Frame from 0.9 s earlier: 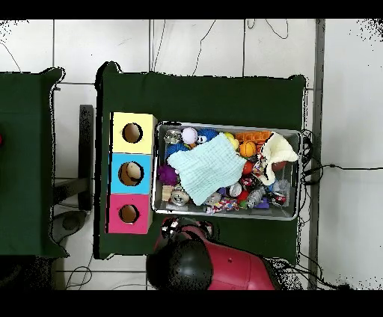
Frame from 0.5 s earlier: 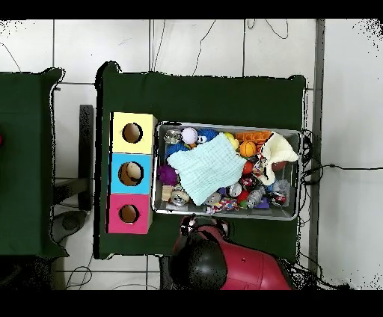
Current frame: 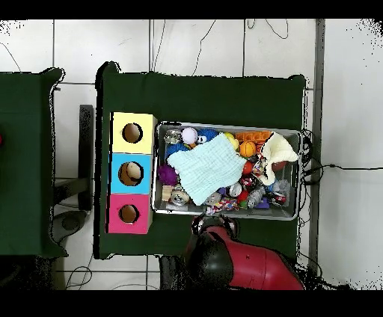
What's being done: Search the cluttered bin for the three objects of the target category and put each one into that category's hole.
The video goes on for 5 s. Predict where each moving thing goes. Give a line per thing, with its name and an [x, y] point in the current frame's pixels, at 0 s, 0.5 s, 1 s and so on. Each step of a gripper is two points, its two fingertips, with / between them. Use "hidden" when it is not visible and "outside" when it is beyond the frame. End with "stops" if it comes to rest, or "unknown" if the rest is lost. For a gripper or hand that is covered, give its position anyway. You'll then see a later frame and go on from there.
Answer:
gripper: [210, 215]/[223, 215] [207, 221]/[219, 220] [201, 226]/[213, 224] [200, 235]/[211, 233] [201, 238]/[212, 236] [204, 233]/[215, 230] [206, 231]/[216, 229] [211, 228]/[221, 225] [217, 221]/[227, 218] [217, 220]/[227, 218] [209, 219]/[220, 217]

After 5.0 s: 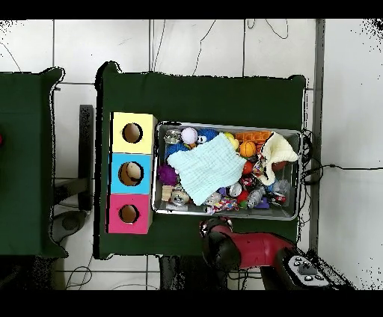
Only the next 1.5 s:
gripper: [208, 219]/[219, 217] [203, 217]/[213, 214] [200, 214]/[210, 211] [202, 213]/[212, 210]

